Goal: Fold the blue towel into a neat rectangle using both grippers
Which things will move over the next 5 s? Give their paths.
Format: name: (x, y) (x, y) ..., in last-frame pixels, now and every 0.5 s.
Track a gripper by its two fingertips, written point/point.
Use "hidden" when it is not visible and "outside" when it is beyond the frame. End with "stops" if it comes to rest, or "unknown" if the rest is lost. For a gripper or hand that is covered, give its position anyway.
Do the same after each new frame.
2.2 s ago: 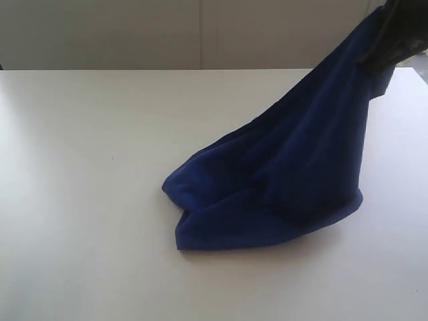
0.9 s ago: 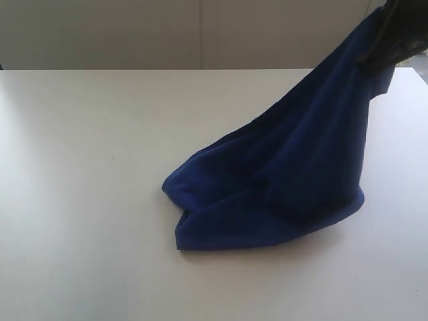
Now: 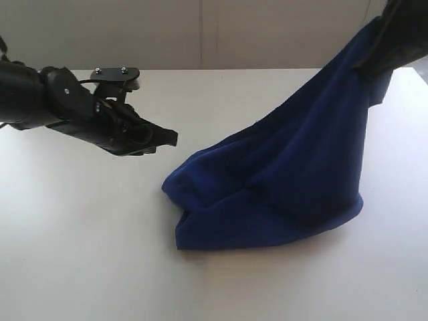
blue towel: (290, 167) (301, 184) (301, 183) (301, 183) (301, 180) (266, 142) (227, 152) (216, 193) (216, 208) stops
robot's left gripper: (156, 147)/(158, 147) (197, 169)/(200, 170) (190, 135)/(192, 135) (189, 159)/(216, 158) (200, 164)/(203, 164) (153, 63)/(157, 64) (62, 36)/(66, 36) (119, 115)/(122, 115) (108, 140)/(134, 137) (85, 110)/(124, 110) (65, 178)/(68, 178)
robot's right gripper: (385, 25)/(386, 24) (425, 81)/(426, 80) (421, 76)/(421, 75) (417, 72)/(418, 71) (413, 67)/(414, 66) (425, 59)/(426, 58) outside (365, 95)/(366, 94) (318, 138)/(331, 123) (334, 95)/(360, 81) (329, 151)/(329, 151)

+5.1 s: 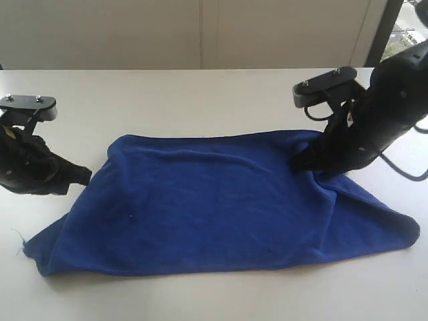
blue towel: (215, 209) (215, 209) (215, 209) (215, 209) (215, 209) (215, 209) (215, 208) (217, 207) (230, 207) (234, 208) (237, 209)
robot's left gripper: (63, 189)/(66, 189) (60, 231)/(63, 231) (58, 235)/(60, 235) (56, 235)/(59, 235) outside (42, 188)/(46, 187) (71, 185)/(105, 174) (104, 181)/(108, 180) (131, 181)/(135, 181) (138, 225)/(154, 229) (101, 175)/(135, 184)
robot's right gripper: (325, 167)/(325, 167) (313, 191)/(313, 191) (301, 182)/(301, 182) (288, 172)/(288, 172) (297, 173)/(297, 173) stops

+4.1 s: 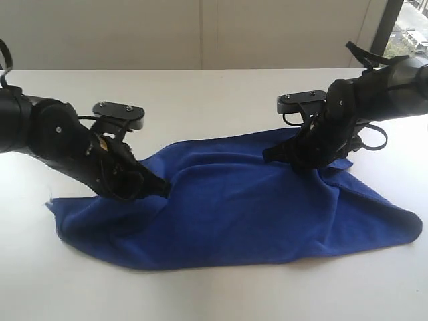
blue towel: (233, 207) (235, 208) (237, 210) (239, 211) (239, 211) (238, 211) (218, 211) (210, 211) stops
robot's left gripper: (142, 191)/(146, 191) (132, 221)/(158, 230) (93, 177)/(127, 185) (103, 196)/(132, 211) (115, 211)/(140, 228) (122, 214)/(125, 216) (57, 189)/(61, 190) (12, 204)/(17, 205) (53, 164)/(89, 167) (81, 187)/(96, 188) (115, 167)/(118, 168)

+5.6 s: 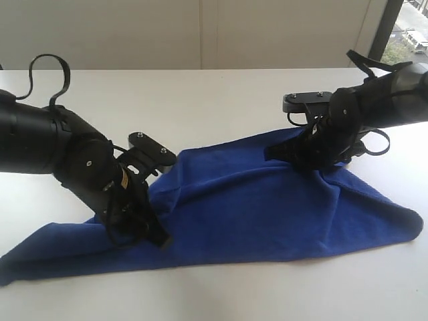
blue towel: (224, 212) (225, 212) (225, 212) (225, 212) (224, 210) (222, 208) (222, 207) (222, 207) (223, 207) (224, 203) (224, 193)
robot's left gripper: (140, 225)/(146, 229) (113, 172)/(150, 191) (85, 197)/(123, 209) (102, 202)/(126, 208) (112, 202)/(115, 202) (103, 167)/(107, 167) (105, 164)/(108, 164) (105, 164)/(108, 164) (105, 164)/(108, 164) (104, 155)/(108, 155) (61, 107)/(65, 108)
robot's right gripper: (299, 174)/(299, 174) (299, 174)/(299, 174) (299, 174)/(299, 174) (299, 174)/(299, 174) (298, 174)/(298, 174) (342, 127)/(342, 127) (342, 151)/(362, 154) (343, 154)/(362, 160) (349, 159)/(350, 160) (366, 114)/(366, 114) outside

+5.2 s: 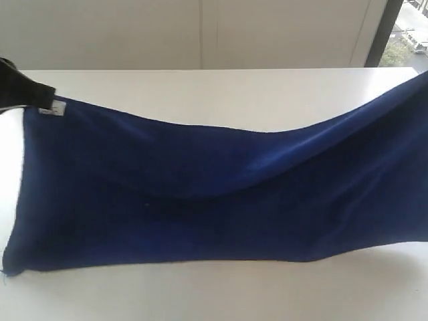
blue towel: (224, 189) (213, 231) (212, 280) (208, 241) (211, 217) (211, 208) (210, 205) stops
robot's left gripper: (26, 90)/(30, 90) outside outside (6, 143)/(10, 143) (47, 129)/(50, 128) (64, 138)/(67, 138) (53, 134)/(61, 133) (20, 119)/(65, 110) (11, 125)/(14, 124) (5, 177)/(8, 177) outside/(2, 179)
robot's right gripper: outside outside outside (392, 133)/(393, 133) (372, 127)/(373, 127) (373, 139)/(374, 139) (371, 130)/(372, 131) (367, 117)/(400, 119) (402, 142)/(402, 142) (396, 206)/(397, 206) (385, 199)/(385, 199)

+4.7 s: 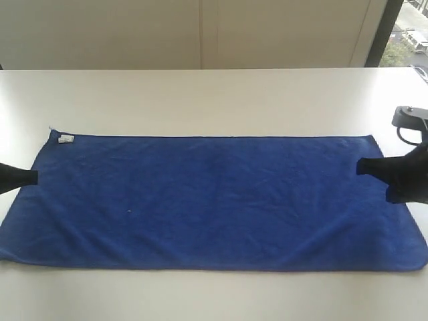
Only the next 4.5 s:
robot's left gripper: (0, 179)/(3, 179) outside/(2, 179) outside/(2, 179) outside outside outside/(2, 202) (33, 150)/(35, 149) outside outside outside
robot's right gripper: (391, 198)/(391, 198) (383, 212)/(383, 212) (397, 212)/(398, 212) (403, 193)/(403, 193) (427, 138)/(427, 138) (427, 142)/(427, 142) (427, 142)/(427, 142) (426, 141)/(426, 141) (425, 141)/(425, 141) (422, 153)/(422, 153)

